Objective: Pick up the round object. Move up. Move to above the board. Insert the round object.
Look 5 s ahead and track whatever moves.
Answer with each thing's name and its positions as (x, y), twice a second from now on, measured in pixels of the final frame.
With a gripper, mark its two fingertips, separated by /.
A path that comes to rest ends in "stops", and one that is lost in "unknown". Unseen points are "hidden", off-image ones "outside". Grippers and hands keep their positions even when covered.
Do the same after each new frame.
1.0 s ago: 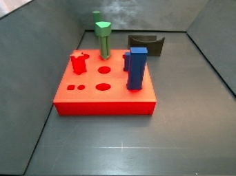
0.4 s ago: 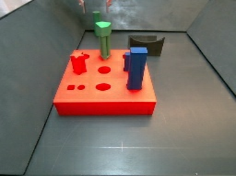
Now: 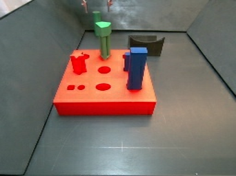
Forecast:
green cylinder peg: (97, 24) (97, 24) (97, 24) (98, 24) (98, 24) (97, 22) (98, 15) (101, 9) hidden hidden hidden
gripper: (108, 12)/(89, 13) (108, 16)/(90, 17) (107, 20)/(89, 20) (102, 21)/(94, 21) (102, 21)/(94, 21) (102, 19)/(94, 19) (102, 11)/(93, 11) (106, 1)/(97, 2) outside outside outside

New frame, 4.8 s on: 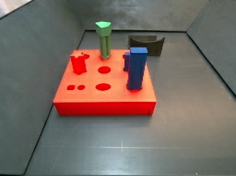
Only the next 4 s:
green cylinder peg: hidden hidden hidden hidden hidden (122, 1) (113, 15) (106, 34) (105, 48)
gripper: outside outside outside outside outside outside (125, 9)/(107, 7) (117, 37)/(102, 36) (114, 50)/(99, 49)

